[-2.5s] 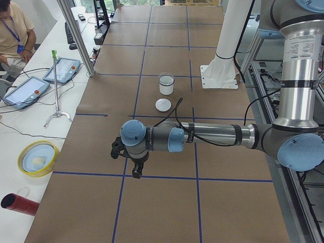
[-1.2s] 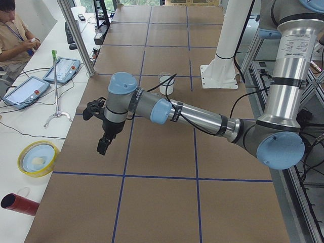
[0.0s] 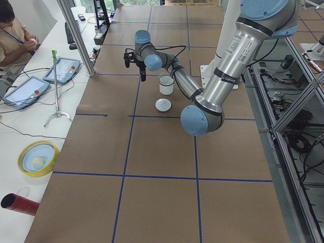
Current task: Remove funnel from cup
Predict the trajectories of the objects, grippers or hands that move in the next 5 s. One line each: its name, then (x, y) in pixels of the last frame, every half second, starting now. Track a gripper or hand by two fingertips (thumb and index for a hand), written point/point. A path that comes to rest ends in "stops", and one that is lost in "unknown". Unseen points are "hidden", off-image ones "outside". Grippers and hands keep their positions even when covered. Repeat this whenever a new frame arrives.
clear glass funnel: (166, 79) (166, 79) (166, 79) (166, 78) (162, 70) (157, 63) (146, 70) (133, 81) (120, 92) (118, 94) (118, 94)
human hand on the left: (33, 42)/(37, 44) (25, 36)/(26, 37) (16, 31)/(15, 30) (10, 27)/(6, 25) (21, 32)/(21, 31) (32, 36)/(35, 38) (35, 38)/(38, 40) (35, 39)/(38, 41) stops
human hand on the right: (32, 39)/(36, 42) (34, 39)/(38, 40) (36, 39)/(40, 38) (38, 38)/(41, 36) (29, 31)/(31, 28) (21, 25)/(22, 20) (24, 28)/(25, 25) (30, 33)/(32, 33) (36, 39)/(39, 41) stops
robot's left gripper: (141, 84)/(140, 72) (158, 74)/(154, 65) (165, 77)/(162, 69) (165, 77)/(164, 74) (166, 73)/(166, 73) (160, 59)/(160, 58) (138, 56)/(138, 56) (120, 70)/(120, 70) (115, 85)/(115, 85) (115, 88)/(114, 88) (117, 91)/(113, 83)

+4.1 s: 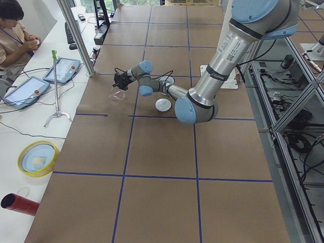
robot's left gripper: (115, 86)/(114, 85) (115, 88)/(114, 88) (118, 91)/(113, 82) (128, 85)/(125, 73) (145, 91)/(145, 79) (159, 103)/(159, 92) (165, 107)/(166, 97) (163, 106)/(163, 98) (163, 105)/(163, 98) stops

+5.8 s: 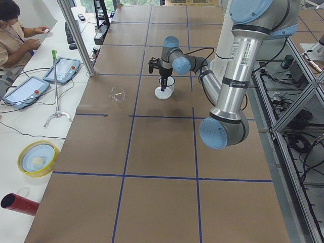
round white lid: (163, 93) (162, 82) (162, 74) (164, 77) (166, 79) stops
human hand on the left: (35, 39)/(40, 42) (30, 37)/(34, 39) (25, 35)/(29, 36) (22, 33)/(26, 35) (19, 31)/(23, 33) (12, 28)/(16, 28) (6, 25)/(10, 24) (8, 26)/(12, 24) (11, 28)/(15, 27) (17, 31)/(21, 32) (19, 32)/(23, 33)
human hand on the right: (45, 32)/(49, 29) (47, 32)/(51, 28) (48, 31)/(52, 27) (50, 29)/(54, 26) (51, 28)/(55, 24) (51, 29)/(54, 25) (50, 29)/(54, 25) (51, 27)/(55, 24) (54, 24)/(58, 20) (60, 20)/(63, 17) (63, 19)/(66, 17)
robot's left gripper: (163, 90)/(163, 87) (163, 71)/(163, 68) (161, 75)/(161, 71) (164, 77)/(163, 74) (166, 78)/(165, 75) (167, 78)/(166, 75) (166, 80)/(166, 77) (166, 80)/(165, 76) (162, 76)/(160, 67) (149, 77)/(145, 66) (138, 98)/(139, 86)

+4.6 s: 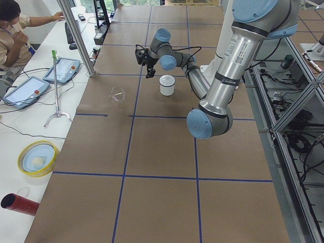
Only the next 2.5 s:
human hand on the left: (19, 32)/(23, 33) (19, 32)/(23, 33) (20, 33)/(24, 34) (21, 33)/(25, 34) (28, 39)/(32, 40) (36, 44)/(40, 46)
human hand on the right: (62, 19)/(65, 17) (63, 19)/(66, 17) (63, 19)/(66, 16) (62, 20)/(65, 17) (52, 31)/(55, 31) (42, 42)/(45, 44)
robot's left gripper: (146, 80)/(143, 69) (133, 108)/(137, 96) (120, 154)/(129, 140) (137, 195)/(144, 176) (143, 194)/(148, 174) (143, 192)/(149, 173)

